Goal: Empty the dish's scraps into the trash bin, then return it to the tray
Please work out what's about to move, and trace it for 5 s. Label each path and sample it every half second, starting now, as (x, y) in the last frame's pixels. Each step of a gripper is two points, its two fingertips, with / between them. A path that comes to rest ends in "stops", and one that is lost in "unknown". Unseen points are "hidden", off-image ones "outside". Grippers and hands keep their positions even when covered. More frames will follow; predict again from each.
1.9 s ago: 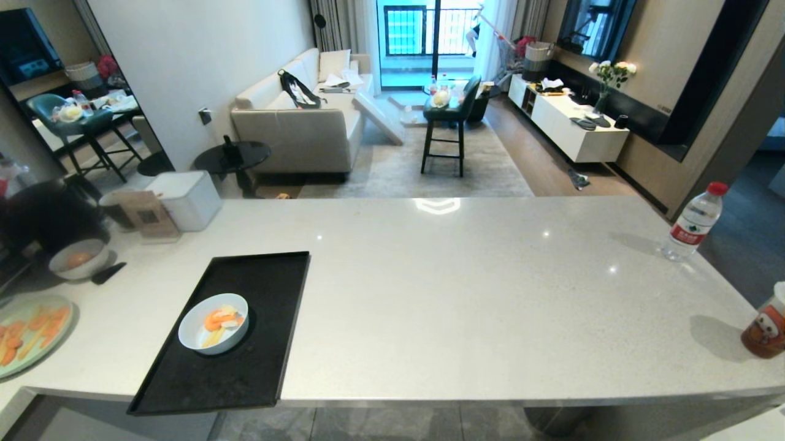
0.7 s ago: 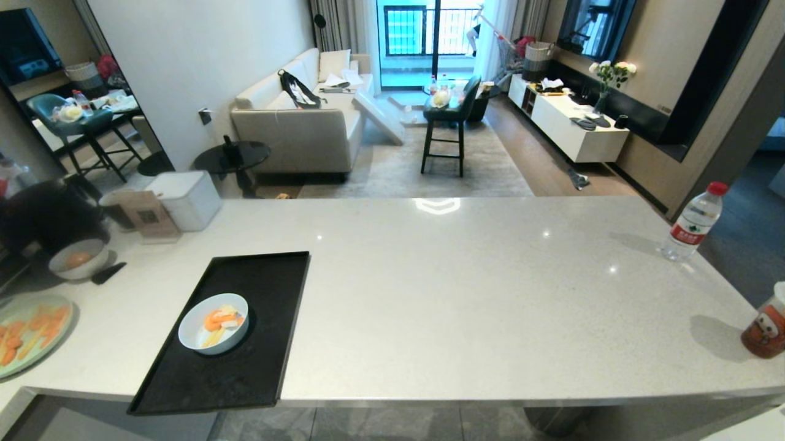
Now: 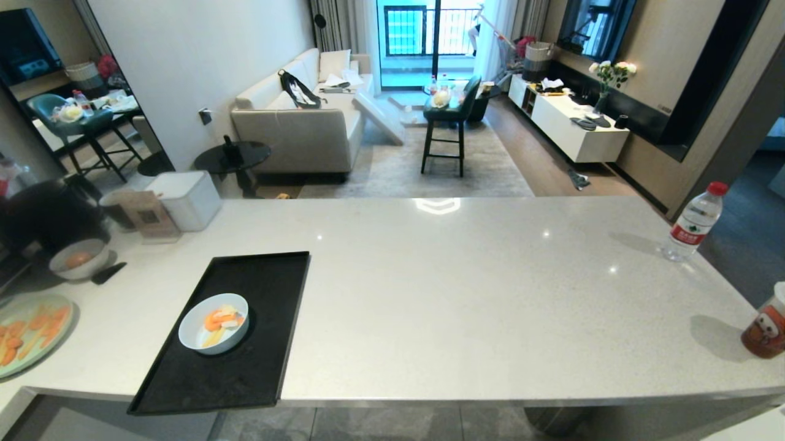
black rectangular tray: (227, 333) (227, 333) (227, 333) (227, 333) (227, 333) (227, 333) (227, 333) (227, 333) (227, 333) (238, 331) (245, 334)
robot's left gripper: outside (35, 352)/(37, 352) (100, 316)/(102, 315) (119, 312)/(154, 306) (135, 324)/(187, 315) (151, 324)/(205, 315) (155, 332)/(209, 324) (147, 332)/(202, 325) (150, 336)/(202, 329) (178, 340)/(185, 339) (186, 339)/(188, 339)

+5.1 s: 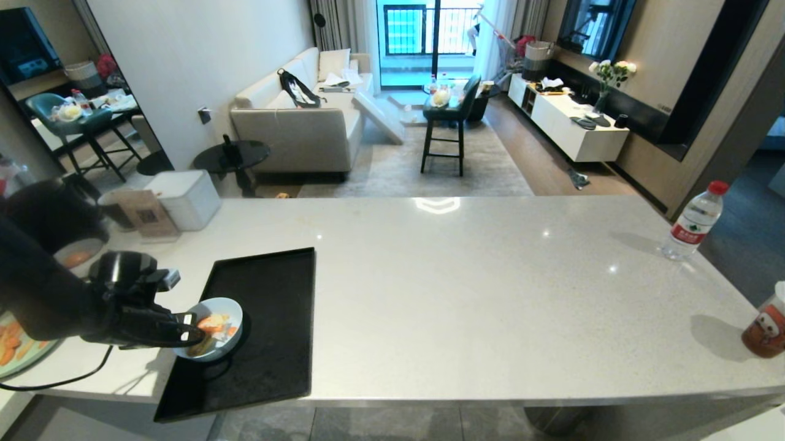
light blue bowl with food scraps: (207, 330) (211, 328) (205, 326) (185, 327) (154, 367) (143, 426) hidden hidden hidden hidden hidden
robot's left gripper: (188, 338)/(190, 338) (187, 331)/(189, 331) (180, 332)/(182, 331) (158, 335)/(161, 334) (124, 379)/(126, 378) outside outside outside stops

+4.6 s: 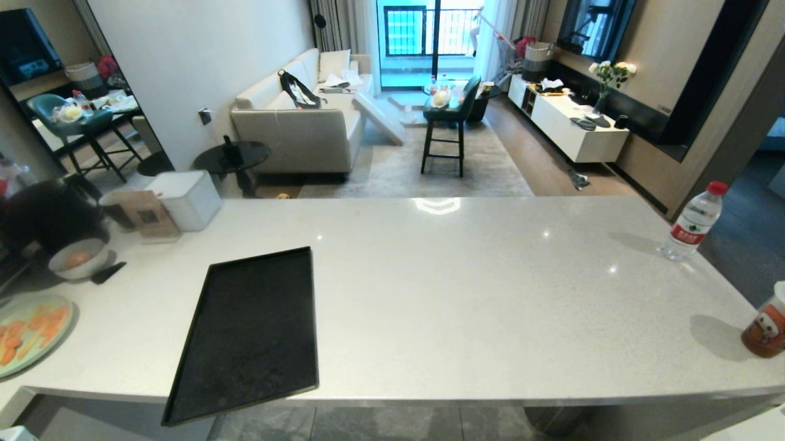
black rectangular tray: (248, 334) (248, 334) (248, 334) (248, 334) (248, 334) (247, 333) (245, 331) (244, 330) (240, 322) (233, 312) (225, 299)

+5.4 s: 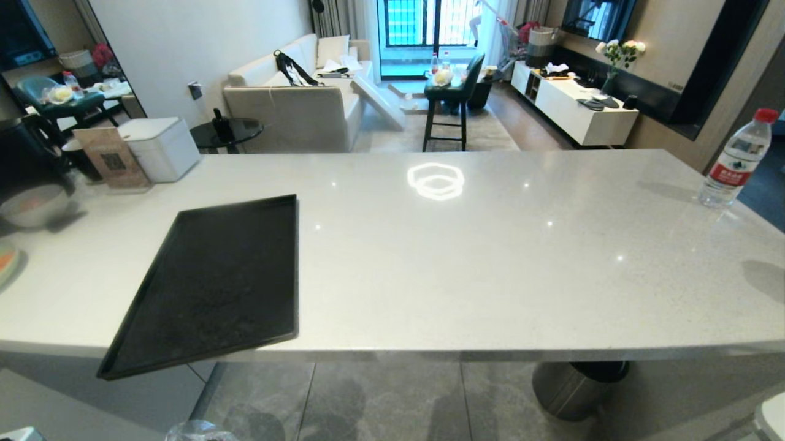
black rectangular tray: (213, 284) (193, 250) (176, 219) (164, 192) (152, 164) (150, 161) (148, 158) (170, 139) (194, 120) stops

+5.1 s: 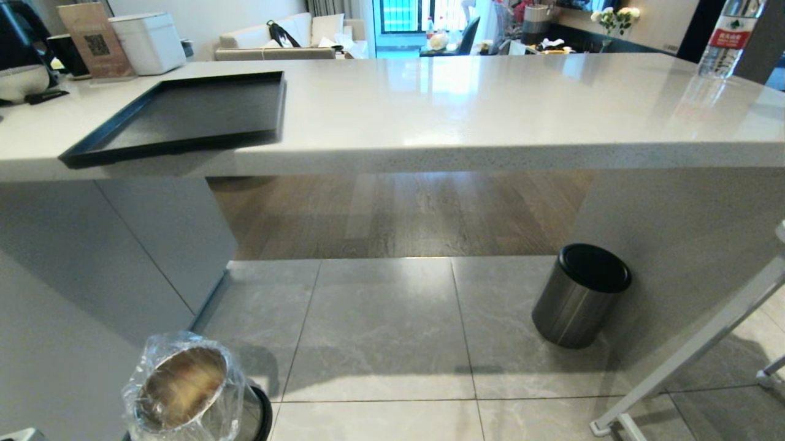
black rectangular tray: (194, 116) (350, 100) (510, 101) (611, 109) (630, 111) (621, 111) (584, 111) (555, 111) (562, 113) stops

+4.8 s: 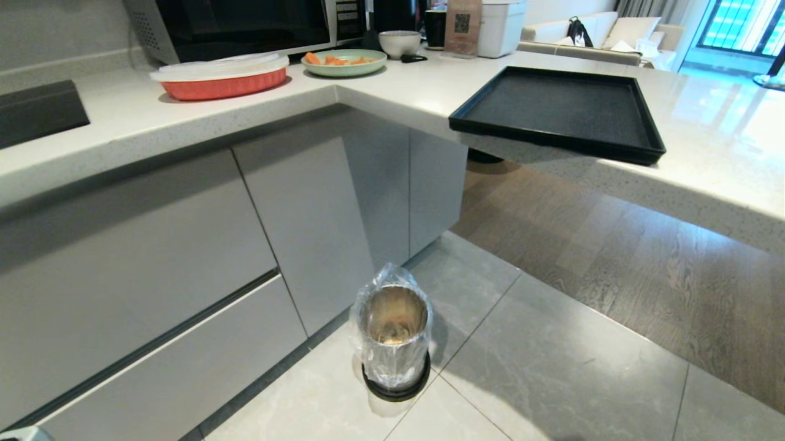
black rectangular tray: (562, 113) (562, 113) (563, 113) (592, 85) (635, 53) (670, 21) hidden hidden hidden hidden hidden

